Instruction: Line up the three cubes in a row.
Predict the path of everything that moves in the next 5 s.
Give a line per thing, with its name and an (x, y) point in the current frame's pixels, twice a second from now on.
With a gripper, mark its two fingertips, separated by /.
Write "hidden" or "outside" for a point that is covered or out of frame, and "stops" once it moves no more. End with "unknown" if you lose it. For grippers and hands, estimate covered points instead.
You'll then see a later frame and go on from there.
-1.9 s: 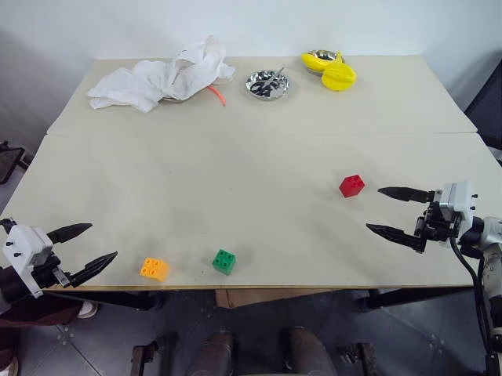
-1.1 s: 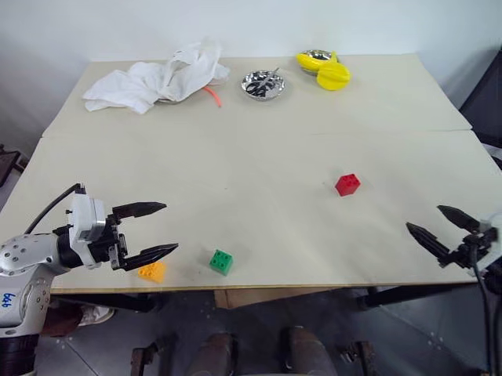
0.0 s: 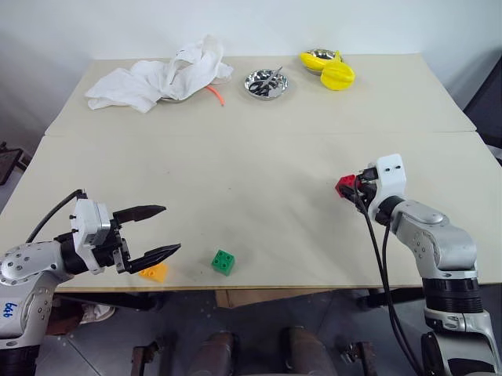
red toy brick: (347, 186) (315, 187) (296, 204) (293, 206) (296, 207) (301, 207) (300, 207) (303, 207) stops
green toy brick: (223, 262) (219, 263) (218, 264) (218, 264) (221, 264) (225, 262) (224, 261) (228, 260) (238, 252) (244, 231) (250, 210)
left gripper: (166, 208)/(181, 245) (165, 208)/(181, 244) (159, 208)/(177, 243) (158, 208)/(177, 243) (88, 215)/(114, 238) (100, 245)/(113, 280) (205, 238)/(200, 281) (231, 243)/(225, 278) (235, 241)/(235, 260) (240, 222)/(241, 238) (246, 202)/(248, 217)
right gripper: (353, 179)/(339, 186) (317, 176)/(311, 194) (294, 193)/(294, 212) (286, 192)/(290, 218) (344, 190)/(347, 229) (343, 224)/(352, 270) (340, 230)/(352, 275) (337, 242)/(350, 290) (337, 242)/(349, 290) (342, 236)/(350, 283) (346, 231)/(352, 275)

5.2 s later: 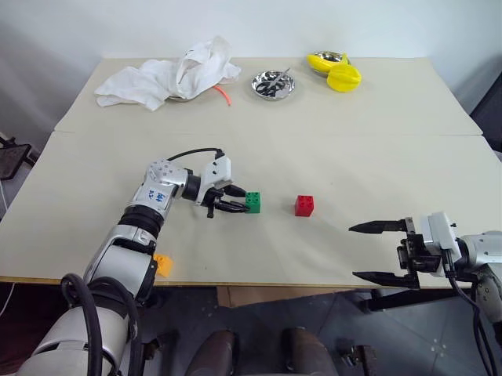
orange toy brick: (159, 266) (160, 265) (162, 263) (156, 266) (152, 269) (154, 268) (157, 267) (159, 266) (169, 248) (194, 196) (200, 206)
left gripper: (248, 194)/(250, 208) (240, 191)/(243, 213) (238, 194)/(241, 223) (222, 190)/(224, 221) (183, 196)/(189, 228) (88, 243)/(105, 276) (117, 269)/(131, 304) (140, 265)/(160, 280) (164, 245)/(185, 251) (194, 187)/(205, 206) (201, 198)/(209, 216)
right gripper: (348, 229)/(352, 273) (357, 221)/(356, 262) (360, 217)/(355, 256) (358, 216)/(354, 256) (350, 215)/(349, 257) (325, 218)/(331, 260) (321, 215)/(328, 256) (324, 220)/(331, 262) (331, 224)/(337, 265) (350, 220)/(350, 262) (369, 217)/(361, 258)

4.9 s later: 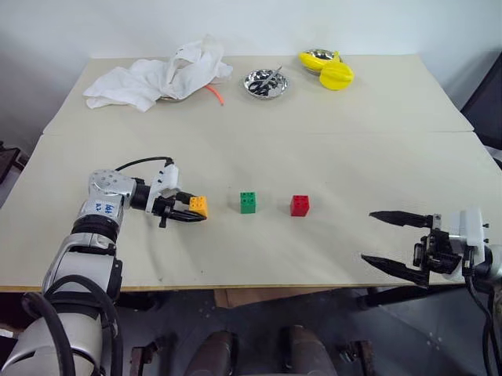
orange toy brick: (198, 208) (207, 199) (211, 201) (212, 203) (211, 201) (209, 197) (206, 193) (209, 193) (208, 193) (210, 198) (212, 201)
left gripper: (199, 200)/(207, 218) (208, 192)/(216, 209) (211, 194)/(220, 211) (211, 193)/(219, 213) (209, 187)/(216, 212) (204, 182)/(212, 209) (197, 179)/(206, 205) (199, 189)/(206, 215) (210, 186)/(220, 207) (213, 189)/(220, 210) (218, 190)/(221, 213)
right gripper: (369, 214)/(361, 255) (373, 228)/(363, 269) (369, 231)/(358, 272) (366, 229)/(355, 270) (361, 224)/(351, 266) (358, 222)/(348, 265) (354, 222)/(345, 265) (351, 223)/(344, 265) (355, 230)/(346, 271) (356, 233)/(346, 274) (357, 235)/(347, 277)

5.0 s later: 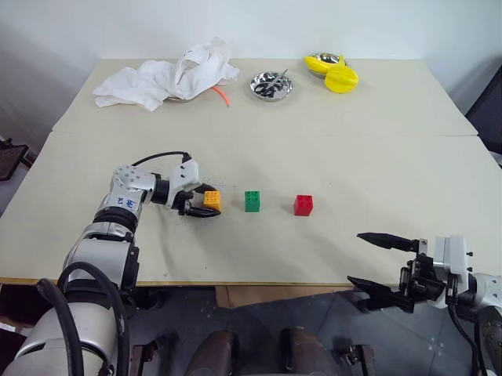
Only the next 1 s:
left gripper: (218, 190)/(221, 213) (208, 185)/(213, 212) (180, 199)/(183, 230)

